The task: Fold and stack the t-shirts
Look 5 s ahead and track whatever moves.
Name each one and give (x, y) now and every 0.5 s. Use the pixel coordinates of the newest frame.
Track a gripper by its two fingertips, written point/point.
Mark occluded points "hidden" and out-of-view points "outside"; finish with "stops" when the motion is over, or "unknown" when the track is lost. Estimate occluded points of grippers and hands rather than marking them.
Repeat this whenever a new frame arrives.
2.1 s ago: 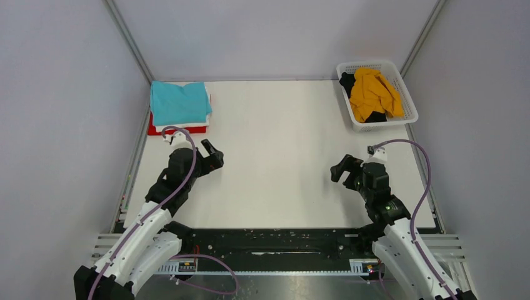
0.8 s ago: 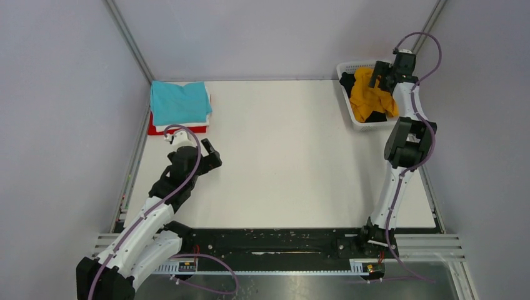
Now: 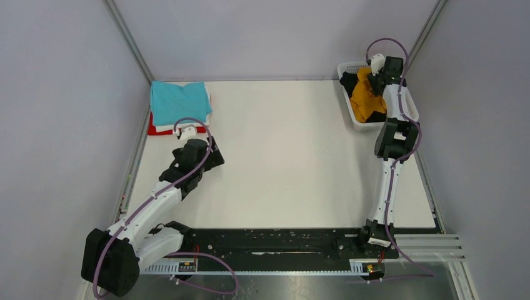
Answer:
orange t-shirt: (373, 95) (373, 94) (371, 86) (331, 113) (291, 141) (293, 147) (274, 153) (272, 153) (273, 153) (272, 153) (269, 149)
robot's left gripper: (195, 162)/(218, 154) (196, 160)/(218, 151) (195, 159)/(217, 149) (197, 159)/(218, 149) (195, 167)/(215, 157) (199, 174)/(218, 164) (208, 176)/(228, 167) (225, 175)/(243, 167) (241, 167)/(249, 163) (245, 164)/(245, 163) (214, 138)/(215, 138)
robot's right gripper: (378, 91)/(387, 87) (383, 87)/(383, 87) (408, 21)/(408, 21) (354, 26)/(354, 26) (306, 103)/(306, 103) (281, 115)/(281, 115) (289, 143)/(312, 138) (302, 162)/(321, 164) (296, 158)/(304, 160) (301, 158)/(301, 158) (321, 131)/(321, 131)

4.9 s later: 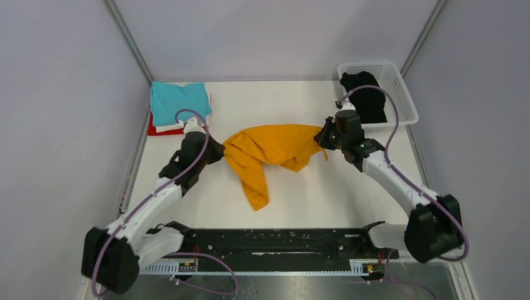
orange t-shirt: (269, 153) (269, 138) (272, 160) (276, 174) (274, 168) (274, 150) stops
robot's left gripper: (222, 146)/(223, 146) (179, 110)/(179, 110) (131, 119)/(131, 119) (185, 113)/(185, 113) (204, 138)/(204, 138) (203, 123)/(218, 110) (199, 130)/(215, 117) (192, 183)/(210, 168) (192, 183)/(201, 175) (191, 190)/(200, 183) (196, 184)/(200, 180)
robot's right gripper: (316, 138)/(316, 138) (346, 108)/(346, 108) (403, 121)/(403, 121) (365, 108)/(365, 108) (330, 122)/(330, 122) (318, 96)/(339, 100) (327, 113)/(350, 118) (331, 137)/(353, 145) (330, 141)/(351, 148) stops

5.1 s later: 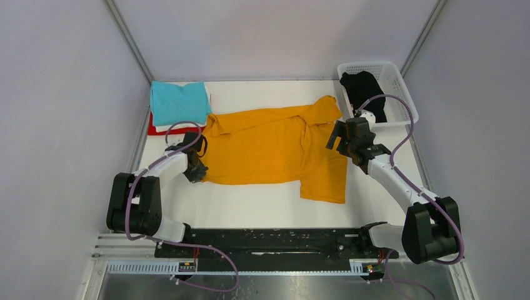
orange t-shirt: (274, 148) (274, 148) (274, 148) (274, 148) (274, 148) (275, 141) (273, 141) (290, 173) (276, 186) (279, 178) (276, 165)
robot's left gripper: (199, 180)/(200, 179) (198, 178)/(198, 178) (199, 177)/(200, 177) (202, 177)/(203, 177) (202, 181)/(203, 181) (198, 163)/(199, 163) (171, 115)/(171, 114) (116, 114)/(116, 114) (111, 115)/(112, 115) (180, 104)/(181, 103) (194, 119)/(194, 119)
robot's right gripper: (330, 142)/(352, 150) (333, 145)/(355, 153) (329, 191)/(351, 197) (328, 193)/(347, 199) (332, 193)/(338, 195) (338, 172)/(338, 172) (387, 117)/(387, 117) (461, 117)/(461, 117) (458, 120)/(458, 120) (369, 93)/(369, 93) (339, 107)/(339, 107)

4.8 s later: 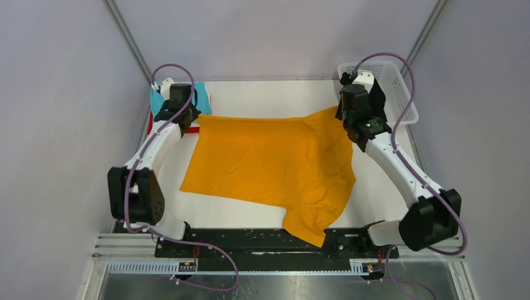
orange t-shirt: (276, 167) (276, 163) (276, 160) (276, 160) (276, 165) (275, 176) (274, 180) (274, 180) (275, 178) (276, 174) (276, 173)
robot's left gripper: (190, 114)/(190, 114) (200, 104)/(201, 104) (201, 98)/(217, 85) (213, 113)/(232, 101) (215, 157)/(232, 144) (208, 184)/(226, 170) (215, 165)/(233, 152) (220, 172)/(238, 161) stops
robot's right gripper: (346, 106)/(346, 106) (334, 99)/(334, 99) (323, 84)/(339, 88) (306, 116)/(326, 120) (299, 160)/(319, 162) (304, 180)/(325, 183) (304, 140)/(324, 147) (302, 129)/(320, 137) (299, 121)/(316, 130) (287, 98)/(301, 110) (287, 96)/(302, 107)

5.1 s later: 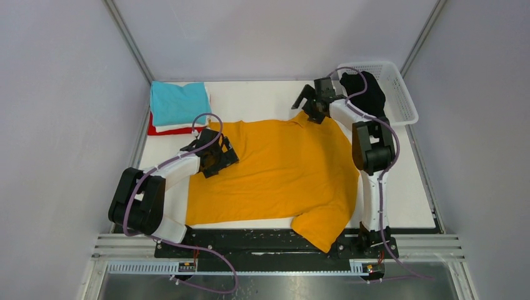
orange t-shirt: (276, 173) (276, 173) (276, 173) (276, 171) (277, 170) (277, 170) (277, 170) (277, 170) (277, 169) (277, 167) (279, 160)
robot's left gripper: (218, 172)/(237, 161) (218, 172)/(237, 161) (217, 172)/(237, 161) (217, 172)/(237, 161) (216, 172)/(236, 162) (216, 172)/(236, 161) (216, 170)/(236, 160) (215, 171)/(234, 160) (213, 162)/(233, 151) (219, 150)/(238, 139) (233, 128)/(248, 115)
robot's right gripper: (293, 108)/(309, 118) (296, 112)/(310, 121) (293, 110)/(306, 120) (286, 97)/(296, 108) (276, 79)/(287, 89) (286, 93)/(302, 100) (286, 102)/(301, 111) (272, 88)/(285, 98) (287, 115)/(305, 121) (303, 135)/(321, 143) (310, 130)/(325, 142)

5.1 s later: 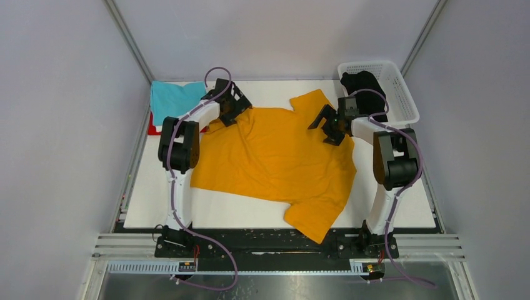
robot's left gripper: (236, 122)/(251, 108) (230, 129)/(246, 116) (188, 174)/(205, 157) (184, 191)/(191, 184) (186, 185)/(192, 179) (190, 177)/(191, 177) (189, 181)/(190, 180) (190, 181)/(190, 180) (188, 185)/(189, 184) (189, 196)/(189, 196) (191, 183)/(192, 182)
robot's right gripper: (310, 128)/(324, 141) (303, 130)/(320, 138) (308, 156)/(329, 160) (310, 158)/(331, 161) (310, 159)/(332, 162) (312, 162)/(334, 165) (302, 210)/(322, 203) (302, 232)/(315, 224) (320, 230)/(320, 230) (325, 238)/(325, 238) (328, 207)/(328, 207)

